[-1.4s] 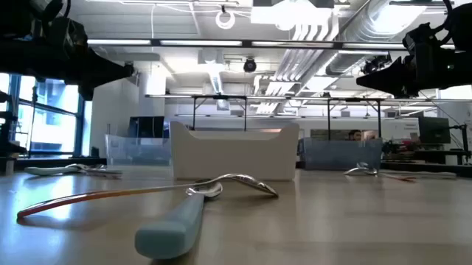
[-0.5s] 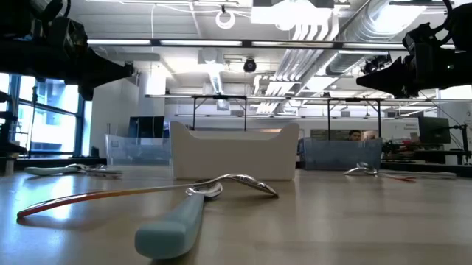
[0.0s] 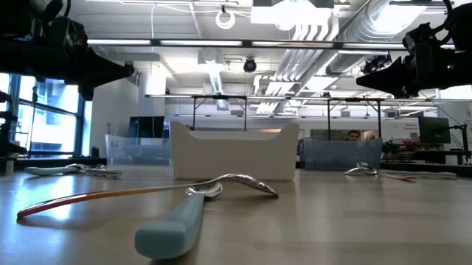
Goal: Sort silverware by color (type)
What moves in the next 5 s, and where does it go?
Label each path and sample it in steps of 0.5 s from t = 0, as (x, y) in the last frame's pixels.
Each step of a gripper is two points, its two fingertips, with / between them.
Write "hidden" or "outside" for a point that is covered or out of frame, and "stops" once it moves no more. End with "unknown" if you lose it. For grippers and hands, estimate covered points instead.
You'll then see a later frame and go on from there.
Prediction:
fork with pale handle: (401, 173) (401, 173) (401, 173) (401, 173) (401, 173) (401, 173) (401, 173) (401, 173) (402, 173) (403, 174) (376, 138)
robot's left gripper: (130, 73)/(130, 73) (130, 72)/(130, 72) (130, 72)/(130, 71) (131, 65)/(131, 65) (129, 62)/(129, 62) (129, 59)/(129, 59) (129, 59)/(129, 59) (129, 62)/(129, 62) (129, 65)/(128, 65) stops
robot's right gripper: (358, 83)/(358, 83) (358, 83)/(358, 83) (358, 83)/(358, 83) (358, 83)/(358, 83) (360, 53)/(360, 53) (356, 81)/(356, 81) (373, 126)/(375, 130) (398, 168)/(399, 167) (404, 180)/(405, 178) (402, 177)/(402, 176) (377, 137)/(377, 137)

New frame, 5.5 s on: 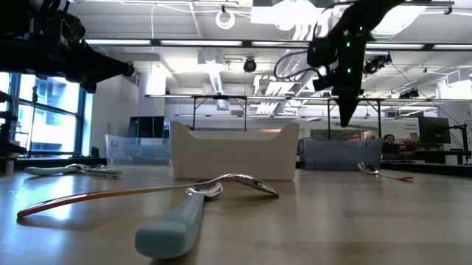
fork with pale handle: (343, 124) (342, 142) (341, 157) (341, 163) stops
robot's left gripper: (130, 69)/(130, 69) (130, 68)/(130, 68) (130, 68)/(130, 68) (130, 69)/(130, 69) (130, 72)/(130, 72) (130, 73)/(130, 73) (133, 80)/(133, 80) (143, 97)/(143, 97) (171, 97)/(171, 97) (209, 122)/(212, 120) (220, 148)/(226, 146)
robot's right gripper: (344, 128)/(344, 128) (343, 153)/(343, 153) (343, 160)/(343, 159) (339, 132)/(339, 132) (298, 110)/(298, 110) (288, 98)/(288, 98) (285, 94)/(285, 94) (291, 99)/(291, 99) stops

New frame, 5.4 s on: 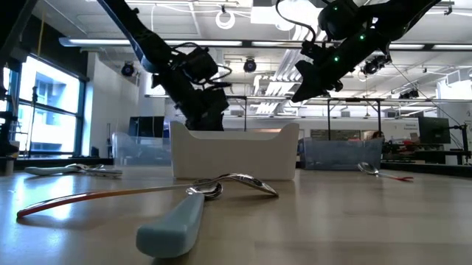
clear plastic bin: (150, 150) (150, 150) (147, 149) (144, 148) (142, 146) (139, 150) stops
robot's left gripper: (221, 146)/(227, 144) (165, 144)/(165, 144) (137, 150)/(137, 150) (129, 149)/(129, 149) (126, 137)/(126, 137) (138, 128)/(138, 128) (197, 117)/(197, 117) (219, 145)/(222, 144) (220, 161)/(226, 160) (219, 163)/(225, 163) (219, 167)/(223, 168)

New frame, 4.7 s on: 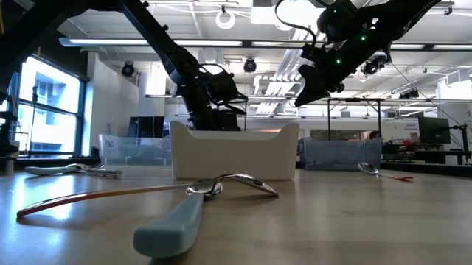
thin metal fork: hidden hidden hidden (210, 106) (186, 114) (156, 123) (143, 136) (142, 151) (141, 160) stops
robot's left gripper: (219, 168)/(226, 168) (218, 168)/(220, 168) (218, 156)/(219, 156) (215, 111)/(216, 111) (170, 102)/(170, 102) (148, 123)/(148, 123) (142, 143)/(142, 143) (141, 156)/(141, 157) (143, 160)/(143, 161) (140, 154)/(142, 156) (160, 138)/(160, 138)

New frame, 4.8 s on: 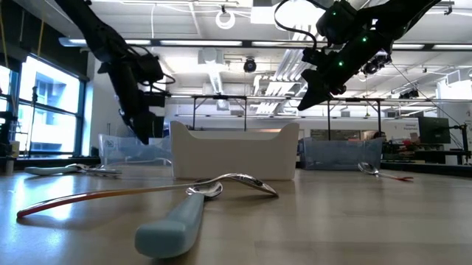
robot's left gripper: (147, 142)/(148, 143) (170, 140)/(171, 140) (178, 145)/(178, 145) (182, 142)/(182, 142) (176, 136)/(176, 136) (153, 121)/(153, 121) (126, 145)/(126, 145) (127, 152)/(127, 152) (127, 144)/(127, 144) (151, 127)/(151, 127) (169, 121)/(169, 121)
robot's right gripper: (299, 109)/(299, 109) (302, 112)/(302, 112) (305, 114)/(305, 114) (305, 114)/(305, 114) (306, 114)/(306, 114) (306, 114)/(306, 114) (306, 114)/(306, 114) (305, 113)/(305, 113) (305, 113)/(305, 113) (296, 110)/(296, 110) (290, 89)/(290, 89)

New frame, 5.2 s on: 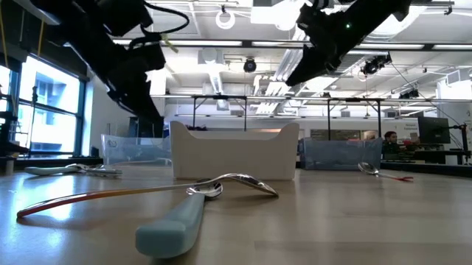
utensil with grey handle: hidden hidden hidden hidden hidden hidden hidden hidden (21, 99) (110, 103) (229, 109)
robot's left gripper: (163, 125)/(163, 125) (165, 92)/(165, 92) (158, 68)/(158, 68) outside outside outside outside outside outside (173, 76)/(172, 76) (224, 123)/(223, 123)
robot's right gripper: (288, 84)/(288, 84) (270, 59)/(270, 59) (271, 61)/(271, 61) (273, 53)/(273, 53) (273, 54)/(273, 54) (274, 57)/(274, 57) (275, 58)/(275, 58) (273, 54)/(273, 54) (272, 52)/(272, 52) (273, 48)/(273, 48) (283, 54)/(283, 54)

